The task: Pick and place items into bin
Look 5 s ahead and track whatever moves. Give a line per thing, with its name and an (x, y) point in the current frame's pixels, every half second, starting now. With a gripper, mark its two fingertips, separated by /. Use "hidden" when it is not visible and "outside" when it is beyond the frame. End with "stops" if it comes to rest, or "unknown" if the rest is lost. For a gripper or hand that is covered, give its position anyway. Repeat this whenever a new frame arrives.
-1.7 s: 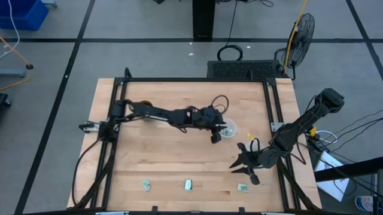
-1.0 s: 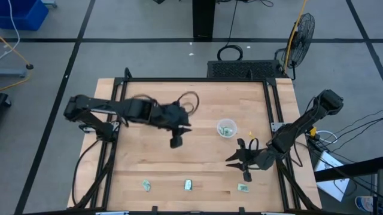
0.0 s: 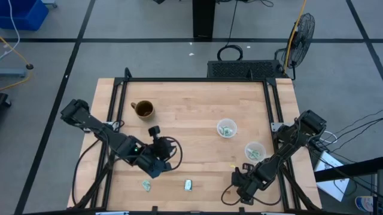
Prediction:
robot's left gripper: (175, 141)/(176, 146) (174, 142)/(175, 146) (174, 141)/(175, 146) (174, 141)/(175, 146) (174, 140)/(176, 144) (175, 135)/(177, 139) (176, 135)/(177, 139) (176, 135)/(177, 139) (176, 136)/(177, 140) (163, 161)/(164, 165) (142, 178)/(143, 181)
robot's right gripper: (241, 189)/(241, 188) (242, 189)/(242, 186) (244, 188)/(244, 185) (245, 179)/(245, 176) (243, 177)/(243, 176) (249, 158)/(249, 158) (257, 153)/(257, 153) (257, 151)/(257, 149) (254, 156)/(254, 152) (236, 164)/(236, 161) (225, 167)/(225, 163)

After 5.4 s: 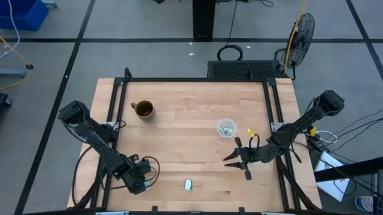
green candy packet: (146, 186) (146, 186) (146, 186) hidden (207, 133) (218, 130) (224, 128) stops
robot's left gripper: (143, 175)/(144, 179) (145, 178)/(146, 185) (144, 175)/(144, 177) (166, 161)/(166, 161) (205, 128)/(205, 129) (221, 120)/(221, 121) (224, 123)/(224, 124) (223, 119)/(224, 122) (193, 98)/(193, 103) (189, 104)/(189, 109) (190, 107)/(190, 111)
robot's right gripper: (224, 165)/(223, 161) (225, 166)/(223, 159) (225, 166)/(223, 159) (220, 156)/(220, 150) (229, 169)/(227, 163) (229, 161)/(228, 156) (229, 158)/(229, 153) (227, 160)/(227, 154) (208, 179)/(206, 173) (193, 195)/(189, 188) (190, 190)/(187, 183)

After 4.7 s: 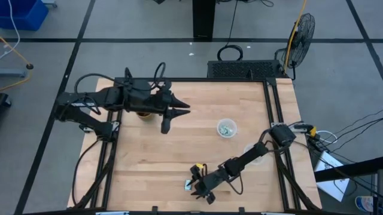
shiny pale blue candy packet: (188, 185) (189, 185) (187, 180) (220, 162) (239, 157) hidden hidden (254, 158) stops
robot's left gripper: (190, 106)/(190, 111) (190, 107)/(190, 111) (190, 107)/(190, 111) (189, 107)/(190, 112) (189, 107)/(189, 112) (189, 107)/(190, 111) (188, 109)/(188, 113) (172, 116)/(172, 120) (126, 102)/(126, 106) (121, 110)/(120, 114) (117, 111)/(115, 115)
robot's right gripper: (191, 194)/(187, 186) (190, 187)/(187, 182) (189, 181)/(189, 181) (213, 165)/(213, 165) (245, 157)/(245, 157) (254, 157)/(255, 154) (251, 157)/(252, 153) (249, 152)/(248, 147) (261, 147)/(258, 143) (268, 158)/(265, 153) (258, 148)/(256, 144)

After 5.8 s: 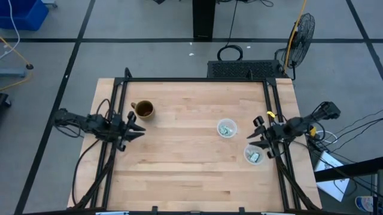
robot's left gripper: (146, 131)/(144, 134) (149, 122)/(148, 126) stops
robot's right gripper: (251, 142)/(249, 138) (242, 129)/(242, 125) (240, 129)/(240, 124) (238, 132)/(238, 128) stops

